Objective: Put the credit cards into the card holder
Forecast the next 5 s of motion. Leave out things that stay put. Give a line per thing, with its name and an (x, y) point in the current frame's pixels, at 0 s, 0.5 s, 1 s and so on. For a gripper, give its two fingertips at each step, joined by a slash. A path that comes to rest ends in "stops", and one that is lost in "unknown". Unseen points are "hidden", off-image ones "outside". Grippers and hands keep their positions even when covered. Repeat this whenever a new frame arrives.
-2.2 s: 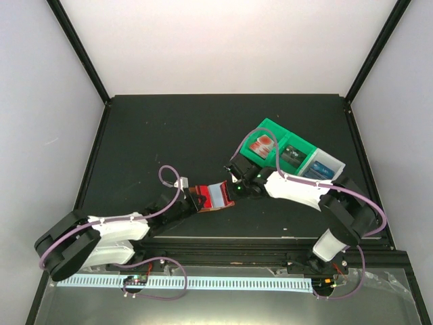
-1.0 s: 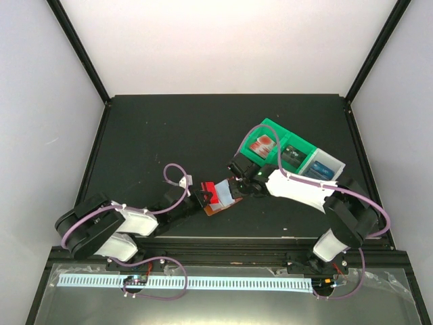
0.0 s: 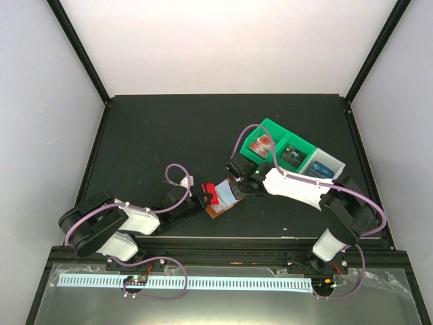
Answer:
red credit card: (210, 194) (205, 190) (202, 193) (205, 196) (209, 198) (210, 197) (211, 197) (213, 196) stops
red credit card: hidden (237, 198) (232, 189) stops
left gripper: (213, 195)/(211, 198) (208, 191)/(206, 194) (205, 194)/(203, 197) (208, 198)/(206, 200) (211, 199)/(209, 202) (213, 198)/(211, 201) (213, 198)/(211, 201) (215, 197)/(213, 200) (218, 196)/(216, 199) (222, 195)/(219, 200) (224, 194)/(221, 201)

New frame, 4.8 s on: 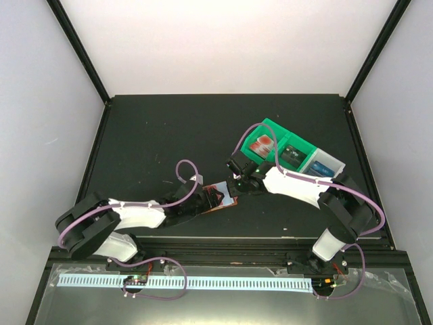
red credit card: (214, 198) (217, 196) (219, 195) (222, 194) (223, 194) (223, 194) stops
right gripper: (231, 194)/(233, 196) (231, 194)/(233, 196) (231, 194)/(233, 196) (232, 194)/(234, 197) (237, 191)/(238, 194) (240, 191)/(241, 194) (240, 192)/(242, 195) stops

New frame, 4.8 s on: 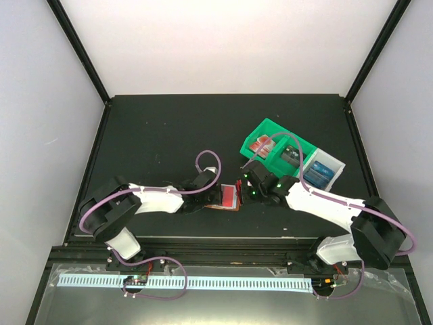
red credit card: (227, 196) (223, 197) (222, 197) (221, 197) (219, 196) (217, 195) (210, 195) stops
red credit card: (239, 192) (239, 192) (238, 191) (237, 200) (233, 201) (228, 200) (221, 194) (226, 190) (230, 188) (224, 191) (222, 193)
left gripper: (223, 192)/(222, 200) (220, 193)/(219, 201) (219, 193)/(217, 201) (219, 193)/(217, 201) (216, 192)/(214, 201) (212, 192)/(211, 201) (205, 187)/(204, 199) (203, 190)/(201, 198) (203, 198)/(201, 201) stops
right gripper: (241, 195)/(242, 198) (241, 195)/(242, 198) (240, 194)/(242, 198) (238, 200)/(240, 202) (234, 200)/(236, 203) (229, 199)/(231, 201) (222, 194)/(224, 196) (227, 191)/(229, 193) (230, 189)/(232, 192) (225, 191)/(227, 194) (224, 193)/(226, 196)

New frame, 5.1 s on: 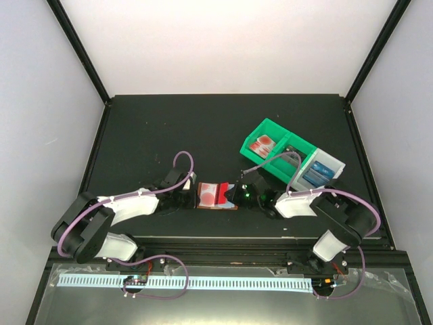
red credit card: (222, 193) (219, 194) (214, 194) (211, 192) (212, 194) (212, 194) (212, 194) stops
left gripper: (200, 199)/(199, 202) (200, 199)/(198, 202) (201, 199)/(200, 202) (202, 198)/(200, 202) (199, 197)/(198, 201) (203, 192)/(201, 197) (204, 192)/(202, 197) (204, 193)/(202, 197) (204, 191)/(201, 196) (203, 187)/(200, 193) (201, 188)/(198, 194)
right gripper: (224, 194)/(226, 196) (221, 194)/(223, 197) (216, 194)/(218, 197) (213, 192)/(215, 195) (216, 189)/(218, 192) (218, 188)/(220, 192) (214, 188)/(217, 192) (210, 188)/(213, 192) (224, 177)/(227, 182) (250, 156)/(255, 163) (259, 142)/(264, 149)

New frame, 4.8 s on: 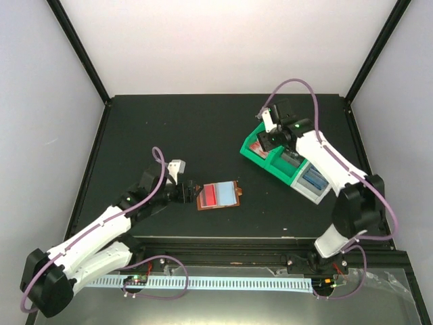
left gripper: (202, 188)/(199, 193) (199, 188)/(195, 195) (197, 189)/(193, 196) (195, 188)/(191, 196) stops
right gripper: (259, 143)/(265, 150) (258, 141)/(263, 147) (256, 142)/(262, 147) (257, 143)/(263, 148) (258, 143)/(265, 148) (260, 141)/(266, 145) (261, 140)/(267, 145) (260, 140)/(266, 145) (261, 140)/(266, 144) stops

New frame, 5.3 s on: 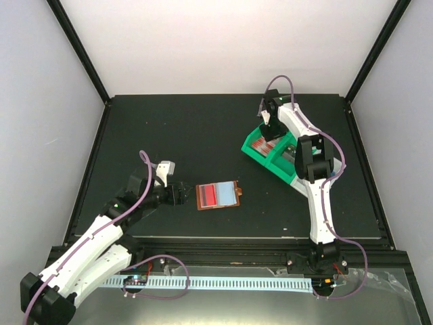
right gripper: (264, 137)/(269, 142) (265, 137)/(269, 141) (266, 137)/(270, 140) (266, 136)/(270, 139) (267, 135)/(271, 139) (267, 134)/(271, 137) (268, 131)/(273, 134) stops

